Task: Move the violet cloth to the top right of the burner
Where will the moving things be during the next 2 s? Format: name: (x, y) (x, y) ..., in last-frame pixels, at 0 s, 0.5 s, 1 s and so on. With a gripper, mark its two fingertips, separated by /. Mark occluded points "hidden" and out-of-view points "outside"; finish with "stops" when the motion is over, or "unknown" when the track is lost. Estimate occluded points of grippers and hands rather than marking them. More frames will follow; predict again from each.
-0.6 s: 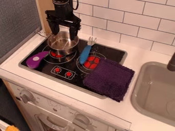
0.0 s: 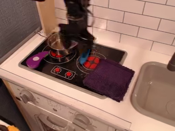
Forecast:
violet cloth: (110, 79) (110, 79) (110, 79) (114, 70) (122, 55)
black robot gripper: (66, 49)/(83, 55) (84, 68)/(104, 76) (95, 78)/(115, 88) (101, 70)/(120, 79) (109, 56)/(127, 64)

